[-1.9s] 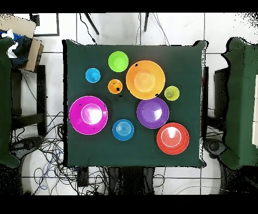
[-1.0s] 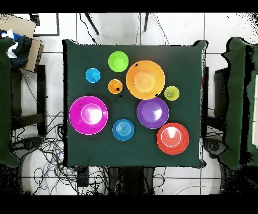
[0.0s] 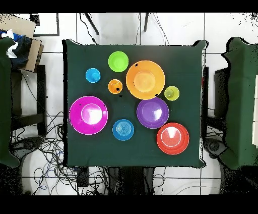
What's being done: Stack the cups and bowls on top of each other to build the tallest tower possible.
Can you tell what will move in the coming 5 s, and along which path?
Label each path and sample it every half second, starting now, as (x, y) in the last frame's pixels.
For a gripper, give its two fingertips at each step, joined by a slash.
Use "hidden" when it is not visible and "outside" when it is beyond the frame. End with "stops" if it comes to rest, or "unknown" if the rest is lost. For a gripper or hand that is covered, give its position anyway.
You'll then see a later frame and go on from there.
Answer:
yellow cup: hidden hidden hidden hidden hidden hidden hidden (24, 189) (39, 165) (51, 149) (59, 140)
gripper: outside outside outside outside outside outside outside (5, 194)/(5, 194) (29, 156)/(29, 156) (42, 142)/(42, 142) (50, 135)/(50, 135)

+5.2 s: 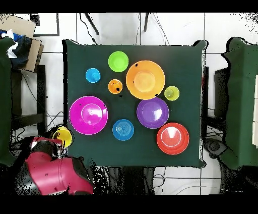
yellow cup: (62, 137) (68, 135) (72, 136) (72, 138) (72, 139) (75, 140) (77, 139) (74, 137) (66, 141) (61, 145) (62, 144)
gripper: (54, 132)/(54, 132) (60, 131)/(60, 131) (65, 133)/(65, 133) (65, 134)/(65, 134) (64, 136)/(64, 136) (68, 136)/(68, 136) (71, 135)/(71, 135) (68, 133)/(68, 133) (60, 137)/(60, 137) (53, 141)/(53, 141) (56, 139)/(56, 139)

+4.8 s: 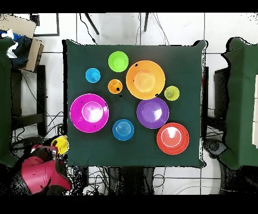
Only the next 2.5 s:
yellow cup: (60, 145) (64, 143) (64, 148) (69, 151) (75, 133) (78, 126)
gripper: (53, 141)/(53, 141) (58, 138)/(58, 138) (59, 140)/(59, 140) (62, 145)/(62, 145) (69, 127)/(69, 127) (73, 120)/(73, 120)

